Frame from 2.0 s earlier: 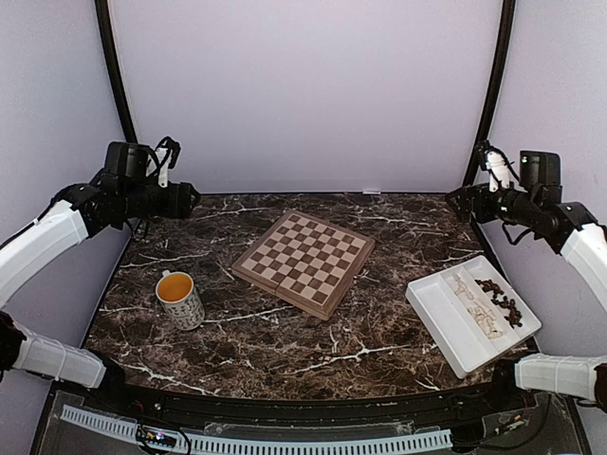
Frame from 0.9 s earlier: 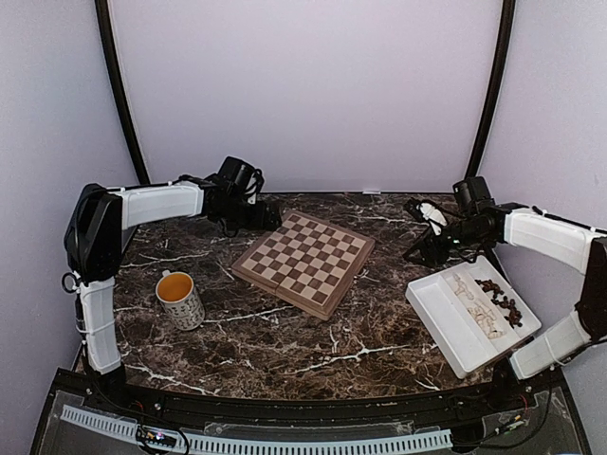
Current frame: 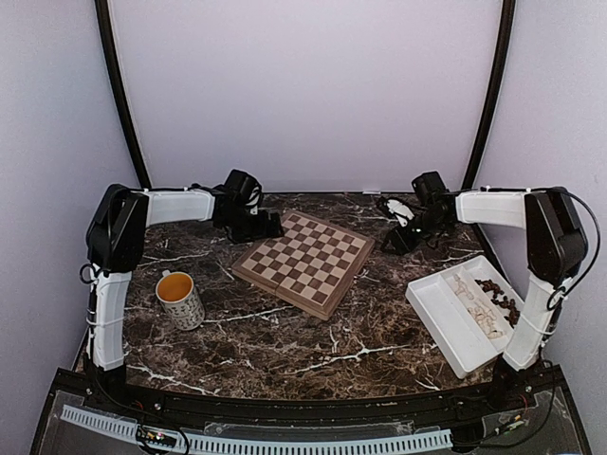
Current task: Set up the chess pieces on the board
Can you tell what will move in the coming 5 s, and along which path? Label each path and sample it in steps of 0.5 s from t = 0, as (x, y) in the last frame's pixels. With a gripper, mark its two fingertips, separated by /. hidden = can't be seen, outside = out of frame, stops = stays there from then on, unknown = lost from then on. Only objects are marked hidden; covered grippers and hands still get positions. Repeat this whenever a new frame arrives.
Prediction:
wooden chessboard: (304, 261) (304, 261) (308, 264) (313, 271) (314, 271) (314, 271) (310, 278) (302, 291) (290, 299) (286, 302) (283, 307)
robot's left gripper: (254, 239)/(283, 234) (255, 244)/(283, 238) (254, 261)/(281, 257) (252, 292)/(280, 291) (239, 286)/(269, 288) (242, 277)/(269, 282) (245, 278)/(271, 283) (235, 283)/(262, 289) (223, 291)/(255, 296) (226, 289)/(258, 295) (253, 269)/(281, 276)
robot's right gripper: (382, 249)/(392, 241) (367, 247)/(379, 240) (359, 247)/(370, 241) (350, 254)/(360, 246) (352, 237)/(364, 230) (349, 230)/(363, 224) (350, 241)/(363, 235) (358, 274)/(369, 266) (352, 302)/(360, 290) (353, 310)/(360, 296) (354, 341)/(357, 322)

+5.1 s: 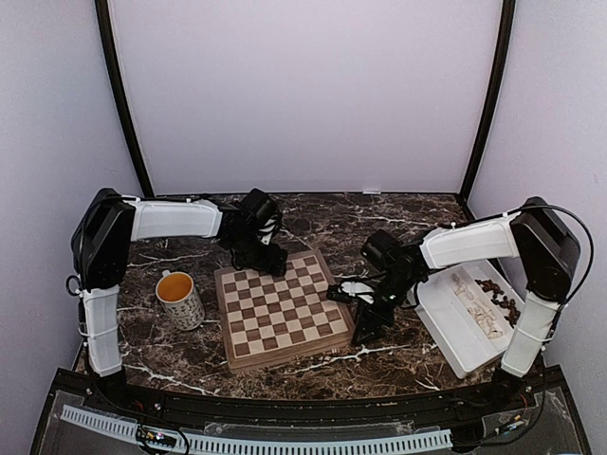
wooden chessboard: (283, 308) (282, 309) (282, 310) (280, 317) stops
robot's left gripper: (257, 266)/(285, 273) (280, 247)/(307, 252) (288, 258)/(312, 262) (297, 269)/(320, 274) (294, 226)/(319, 235) (297, 214)/(319, 225) (320, 243)/(340, 261) (317, 244)/(338, 262) stops
robot's right gripper: (354, 344)/(356, 325) (354, 343)/(356, 324) (352, 345)/(353, 325) (354, 355)/(353, 334) (373, 318)/(375, 293) (437, 261)/(453, 240) (473, 256)/(490, 247) (490, 266)/(500, 262) (489, 284)/(495, 281) (471, 296)/(476, 292) (462, 278)/(467, 274)

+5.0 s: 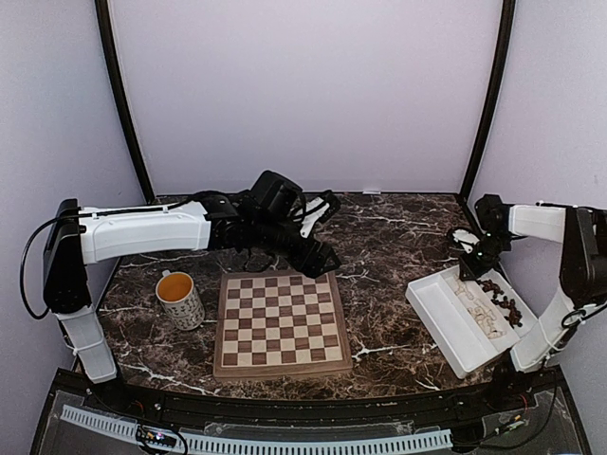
white tray of chess pieces: (472, 313) (472, 313) (452, 307) (430, 294) (428, 293) (425, 295) (414, 304) stops
white chess bishop: (457, 280) hidden (431, 280) (410, 270) (407, 267) (404, 265) (398, 274) (398, 272) (398, 274) (405, 261) (406, 250)
white chess pawn: (459, 290) (459, 290) (436, 285) (415, 275) (410, 273) (404, 273) (396, 281) (396, 281) (396, 281) (406, 270) (410, 261)
white chess pawn: (466, 290) (466, 290) (441, 286) (421, 275) (417, 273) (413, 273) (405, 283) (403, 282) hidden hidden (413, 261)
robot's left gripper: (318, 248)/(339, 265) (318, 249)/(339, 266) (318, 250)/(339, 267) (318, 252)/(339, 269) (318, 252)/(339, 269) (319, 250)/(339, 268) (319, 250)/(339, 268) (318, 250)/(339, 267) (318, 250)/(339, 267) (318, 250)/(339, 267) (340, 242)/(359, 246)
robot's right gripper: (461, 278)/(467, 274) (448, 283)/(454, 278) (414, 279)/(421, 273) (396, 269)/(402, 263) (440, 293)/(443, 289) (433, 309)/(435, 306) (417, 293)/(420, 289) (405, 287)/(410, 282) (403, 288)/(409, 283) (411, 277)/(414, 273) (415, 274)/(418, 270)

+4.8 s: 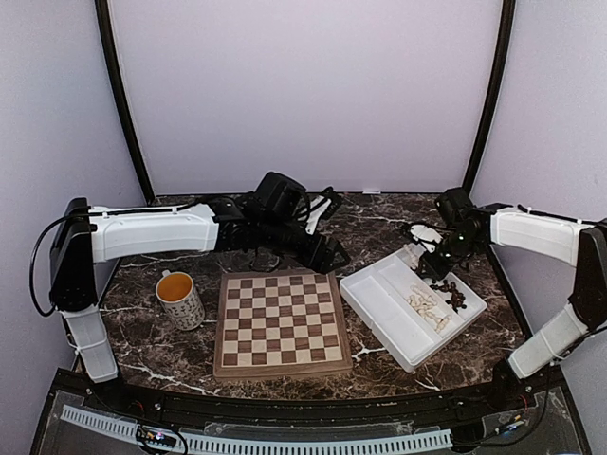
white chess bishop: (410, 251) (398, 247) (393, 252) (395, 255) (395, 256) (390, 254) (363, 260) (320, 310) (305, 340) hidden hidden
white chess pawn: (414, 262) (403, 261) (399, 266) (400, 267) (401, 268) (409, 274) (411, 273) (410, 270) (410, 269) (410, 269) (411, 274)
white chess pawn: (416, 262) (407, 260) (403, 265) (404, 267) (404, 267) (412, 273) (414, 272) (414, 269) (414, 268) (414, 267) (414, 272)
robot's left gripper: (326, 249)/(348, 260) (366, 255)/(380, 249) (389, 245)/(398, 237) (390, 252)/(397, 246) (392, 250)/(394, 248) (389, 247)/(392, 246) (364, 248)/(367, 248) (315, 305)/(317, 309) (307, 331)/(309, 336) (300, 339)/(302, 343) (301, 344)/(303, 349)
robot's right gripper: (419, 273)/(422, 269) (411, 271)/(414, 266) (408, 277)/(410, 272) (408, 277)/(410, 272) (409, 277)/(411, 272) (417, 282)/(420, 278) stops

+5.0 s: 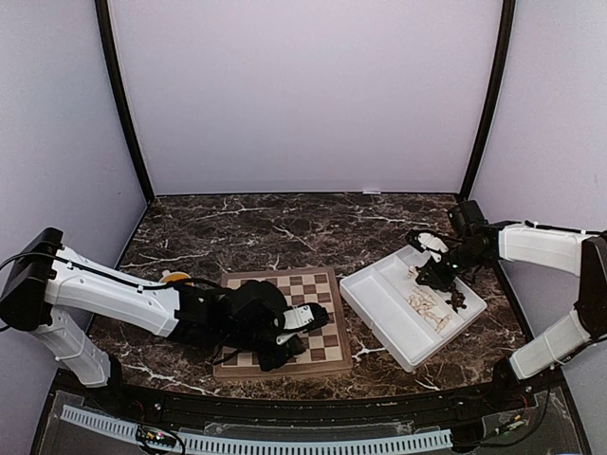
white chess pawn: (412, 275) (412, 275) (412, 275) (412, 275) (412, 275) (412, 273) (413, 255) (405, 237) (402, 237) (402, 236) (397, 248)
white chess pawn: (414, 273) (414, 273) (414, 273) (414, 273) (414, 273) (415, 271) (417, 253) (413, 234) stops
robot's left gripper: (301, 345)/(303, 350) (302, 347)/(304, 352) (300, 344)/(304, 355) (301, 348)/(303, 353) (304, 349)/(305, 354) (301, 342)/(307, 358) (321, 296)/(332, 317) (368, 255)/(381, 270) (392, 238)/(402, 251) (398, 240)/(403, 247) (396, 251)/(398, 254)
robot's right gripper: (418, 280)/(421, 276) (419, 280)/(421, 277) (418, 280)/(421, 277) (418, 280)/(421, 277) (418, 281)/(421, 277) (418, 281)/(421, 277) (422, 265)/(424, 262) (415, 240)/(416, 237) stops

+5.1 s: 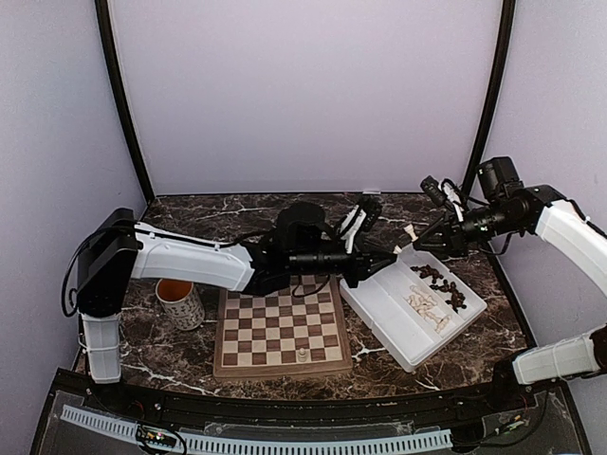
white chess pawn: (396, 250) (322, 278) hidden hidden (247, 347) stops
white chess pawn: (411, 232) (415, 253) (414, 253) (414, 253) (414, 253) (414, 253) (414, 251) (408, 242) (396, 254) stops
robot's left gripper: (392, 255)/(394, 258) (315, 280)/(318, 283) (245, 334)/(248, 337) (241, 345)/(244, 348) (235, 341)/(245, 352) (238, 333)/(247, 344) (244, 324)/(255, 337) (327, 233)/(342, 242) (378, 246)/(391, 248) (389, 246)/(398, 245) (388, 249)/(397, 248)
robot's right gripper: (415, 244)/(416, 241) (418, 262)/(421, 259) (418, 262)/(420, 259) (418, 263)/(421, 260) (418, 263)/(421, 260) (418, 264)/(421, 261) (418, 264)/(420, 261) (414, 249)/(415, 245) (402, 264)/(402, 259) stops

